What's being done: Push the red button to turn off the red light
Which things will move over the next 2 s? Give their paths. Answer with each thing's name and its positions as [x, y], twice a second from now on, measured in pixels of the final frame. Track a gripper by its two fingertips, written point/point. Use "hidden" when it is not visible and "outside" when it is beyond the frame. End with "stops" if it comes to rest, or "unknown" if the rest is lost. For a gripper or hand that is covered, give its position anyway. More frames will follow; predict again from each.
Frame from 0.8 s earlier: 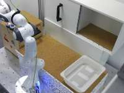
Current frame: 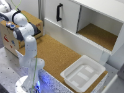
gripper: [7, 20]/[7, 20] [8, 20]/[8, 20] [9, 16]/[9, 16] [12, 15]/[6, 18] [17, 15]/[10, 17]

